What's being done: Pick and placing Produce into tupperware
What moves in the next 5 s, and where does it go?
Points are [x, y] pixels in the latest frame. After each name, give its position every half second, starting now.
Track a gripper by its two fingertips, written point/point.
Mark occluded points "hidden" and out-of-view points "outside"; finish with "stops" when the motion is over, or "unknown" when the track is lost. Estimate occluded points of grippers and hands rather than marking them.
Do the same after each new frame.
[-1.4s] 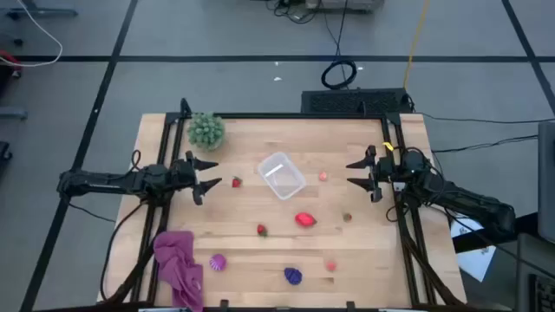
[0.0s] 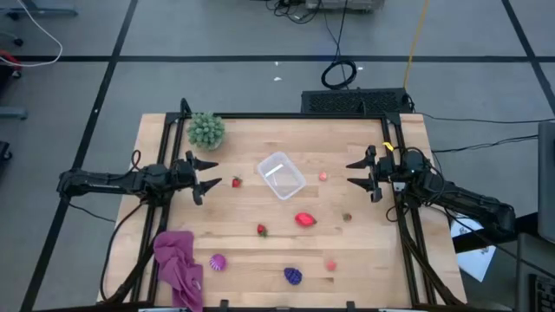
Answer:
robot's right gripper: [346, 181]/[345, 170] [347, 180]/[345, 169] [347, 178]/[345, 170] [361, 171]/[357, 160] [370, 170]/[367, 156] [376, 159]/[373, 142] [330, 164]/[329, 148] [335, 181]/[336, 167] [334, 180]/[335, 167] [329, 181]/[330, 168] [327, 183]/[327, 169]

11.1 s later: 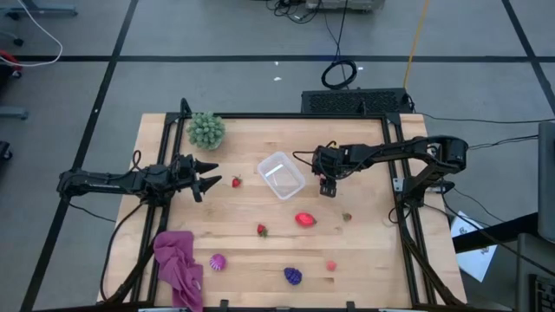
robot's right gripper: [320, 182]/[322, 172] [320, 180]/[322, 174] [321, 179]/[322, 174] [318, 175]/[319, 170] [299, 171]/[300, 166] [287, 180]/[287, 173] [289, 186]/[289, 179] [288, 186]/[288, 179] [286, 180]/[285, 171] [269, 155]/[268, 144] [279, 138]/[282, 125]

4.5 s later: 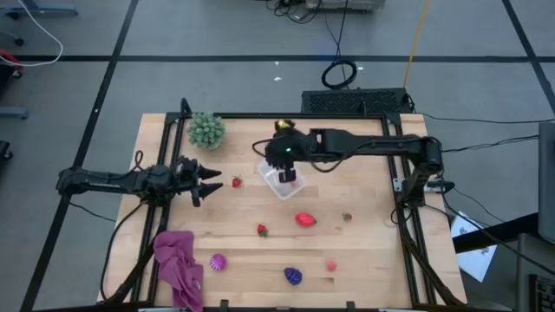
robot's left gripper: [222, 175]/[223, 186] [219, 156]/[224, 172] [221, 174]/[230, 187] [227, 174]/[236, 187] [229, 171]/[237, 183] [230, 175]/[239, 188] [230, 171]/[241, 186] [230, 177]/[239, 191] [232, 177]/[241, 191] stops
robot's right gripper: [269, 155]/[268, 144] [279, 138]/[282, 125] [282, 138]/[285, 125] [282, 138]/[284, 125] [289, 131]/[292, 117] [293, 132]/[296, 118] [292, 138]/[294, 124] stops

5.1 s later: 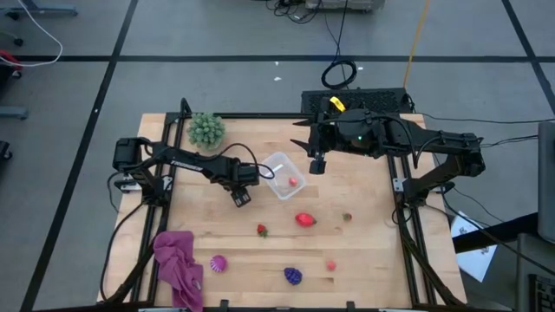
robot's left gripper: [235, 180]/[240, 189] [233, 175]/[237, 184] [234, 173]/[239, 182] [233, 173]/[240, 185] [235, 176]/[242, 187] [236, 177]/[243, 188] [237, 179]/[242, 186] [237, 179]/[241, 186] [238, 175]/[242, 181] [253, 168]/[256, 176] [269, 164]/[271, 172]
robot's right gripper: [291, 138]/[294, 124] [291, 138]/[294, 124] [291, 138]/[294, 124] [291, 138]/[294, 124] [291, 139]/[294, 125] [291, 139]/[294, 125] [291, 139]/[294, 125] [291, 139]/[294, 125] [291, 139]/[294, 125] [306, 110]/[313, 97] [343, 80]/[354, 69]

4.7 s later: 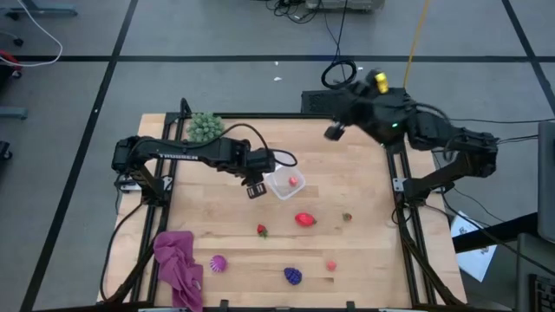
robot's left gripper: [258, 167]/[261, 175] [270, 163]/[273, 171] [276, 167]/[279, 175] [273, 165]/[276, 172] [271, 165]/[274, 172] [271, 167]/[274, 174] [271, 166]/[274, 174] [271, 163]/[275, 173] [264, 163]/[268, 175] [246, 205]/[251, 219] [250, 212]/[253, 226]
robot's right gripper: [324, 94]/[333, 81] [344, 79]/[356, 69] stops

